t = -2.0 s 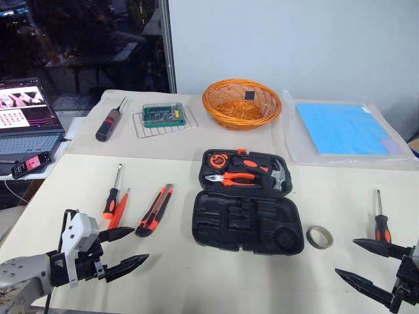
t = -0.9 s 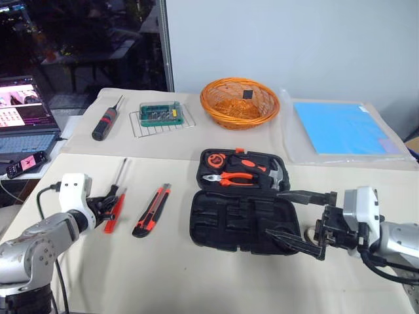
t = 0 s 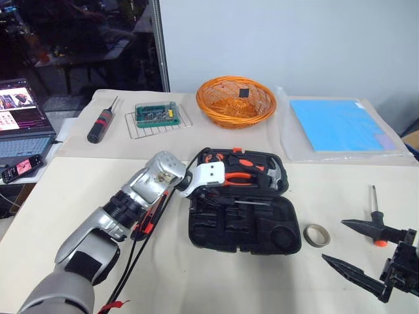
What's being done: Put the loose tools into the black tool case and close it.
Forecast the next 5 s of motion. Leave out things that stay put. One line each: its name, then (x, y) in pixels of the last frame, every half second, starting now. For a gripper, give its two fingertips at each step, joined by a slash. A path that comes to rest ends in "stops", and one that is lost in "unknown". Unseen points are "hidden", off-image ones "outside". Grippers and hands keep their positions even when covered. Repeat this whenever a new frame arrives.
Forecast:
black and orange screwdriver: (232, 201) (232, 197) (232, 195) (232, 198) (232, 196) (231, 197) (231, 197) (227, 196) stops
black and orange screwdriver: (378, 219) (380, 221) (382, 222) (380, 222) (382, 222) (382, 222) (383, 221) (321, 206) (254, 206) stops
left gripper: (226, 198)/(225, 205) (226, 192)/(224, 202) (231, 185)/(232, 194) (230, 193)/(229, 199) (238, 176)/(243, 193) (244, 178)/(251, 207) (250, 180)/(255, 215) (215, 185)/(220, 218) (177, 200)/(183, 232) (177, 199)/(183, 231) (163, 195)/(174, 222)
right gripper: (340, 222)/(321, 254) (333, 218)/(314, 252) (327, 216)/(308, 249) (327, 217)/(306, 248) (365, 218)/(333, 232) (378, 219)/(358, 233) (384, 211)/(379, 229) (330, 205)/(324, 215) (264, 203)/(263, 211) (264, 205)/(263, 214) (250, 200)/(248, 206)

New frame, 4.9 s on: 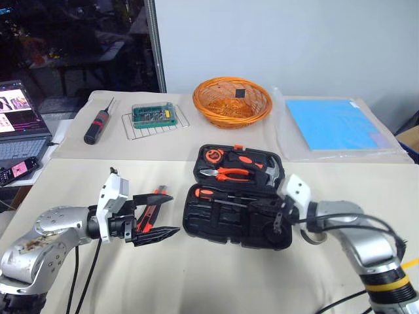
orange voltage tester pen: hidden (111, 217) (123, 203) (144, 183) (197, 204) (216, 209) (214, 208) (214, 209) (214, 209) stops
left gripper: (174, 198)/(181, 228) (123, 186)/(145, 197) (125, 193)/(139, 200) (137, 184)/(144, 192) (187, 201)/(188, 208) (206, 205)/(204, 213) (204, 203)/(203, 211) (207, 203)/(205, 210) (208, 198)/(209, 204) (169, 197)/(183, 206) (139, 217)/(164, 220)
right gripper: (251, 202)/(249, 207) (247, 193)/(244, 202) (254, 192)/(250, 218) (263, 192)/(256, 231) (300, 204)/(283, 241) (315, 212)/(293, 248) (315, 214)/(293, 250) (315, 215)/(294, 251) (310, 212)/(290, 249) (293, 204)/(278, 244) (279, 196)/(268, 236)

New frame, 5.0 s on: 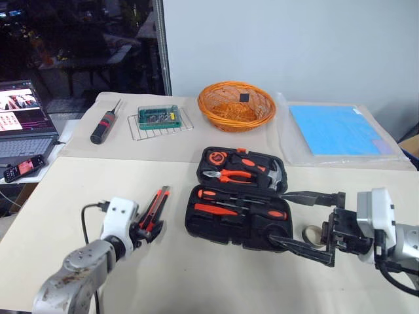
orange and black utility knife: (151, 213) (184, 200) (209, 214) (224, 228) stops
roll of tape: (315, 237) (319, 238) (316, 236) (315, 235) (316, 236) (315, 235) (316, 234) (317, 232) (309, 225) (297, 230) (286, 235)
left gripper: (139, 217)/(164, 220) (173, 198)/(176, 214) (195, 210)/(194, 225) (209, 222)/(208, 234) (212, 221)/(211, 228) (226, 202)/(227, 215) (238, 191)/(241, 219) (250, 199)/(256, 232) (247, 209)/(253, 244) (225, 200)/(231, 230) (203, 191)/(209, 215)
right gripper: (279, 196)/(268, 236) (293, 208)/(282, 248) (308, 218)/(297, 260) (321, 220)/(311, 264) (323, 220)/(313, 262) (333, 219)/(317, 250) (338, 224)/(322, 238) (322, 230)/(313, 239) (303, 228)/(298, 234) (285, 221)/(282, 230) (267, 215)/(265, 226)

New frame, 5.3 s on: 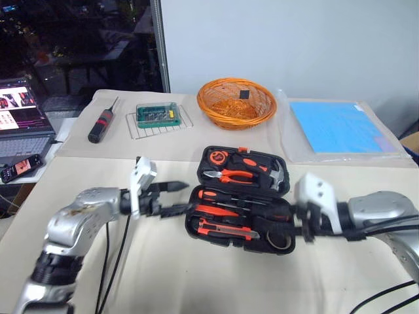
black and orange screwdriver: (227, 197) (226, 197) (222, 193) (217, 180) hidden hidden hidden hidden hidden hidden hidden
black and orange screwdriver: (257, 211) (256, 211) (251, 206) (243, 191) hidden hidden hidden hidden hidden hidden hidden
orange voltage tester pen: (218, 211) (217, 211) (214, 207) (207, 193) hidden hidden hidden hidden hidden hidden hidden
orange and black utility knife: (227, 230) (226, 230) (222, 224) (215, 209) hidden hidden hidden hidden hidden hidden hidden
roll of tape: (279, 238) (278, 237) (274, 231) (265, 213) hidden hidden hidden hidden hidden hidden hidden
black tool case: (241, 200) (240, 200) (237, 194) (231, 173) (223, 183) (220, 190) (219, 181) (219, 174) (219, 174) (216, 175) (215, 174)
left gripper: (190, 185)/(195, 206) (199, 165)/(203, 173) (202, 158)/(202, 164) (190, 142)/(191, 149) (164, 174)/(167, 185) (164, 187)/(166, 193) (184, 182)/(185, 187) (203, 179)/(206, 192) (211, 180)/(215, 204) (208, 180)/(211, 206) (207, 179)/(210, 205)
right gripper: (257, 211)/(255, 224) (279, 176)/(277, 182) (278, 167)/(278, 172) (277, 151)/(277, 155) (285, 179)/(278, 187) (272, 219)/(269, 223) (261, 201)/(259, 205) (257, 187)/(249, 194) (252, 193)/(238, 203) (241, 191)/(229, 199) (242, 193)/(230, 201)

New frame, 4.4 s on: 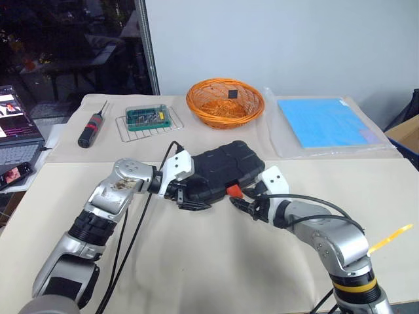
black tool case: (217, 175) (215, 174) (214, 173) (212, 173) (211, 171) (209, 172) (208, 175) (206, 178) (204, 178) (207, 175) (211, 174)
left gripper: (208, 180)/(211, 207) (207, 179)/(210, 206) (206, 179)/(209, 204) (205, 178)/(209, 203) (205, 177)/(209, 202) (204, 178)/(208, 202) (203, 182)/(208, 205) (201, 185)/(207, 207) (201, 184)/(207, 207) (193, 186)/(202, 209) (179, 191)/(191, 213)
right gripper: (241, 190)/(229, 198) (242, 193)/(230, 201) (243, 195)/(231, 203) (238, 196)/(230, 200) (230, 189)/(226, 192) (228, 178)/(224, 181) (225, 179)/(222, 183) (223, 181)/(219, 185) (221, 181)/(218, 184) (250, 187)/(242, 199) (292, 199)/(278, 224)

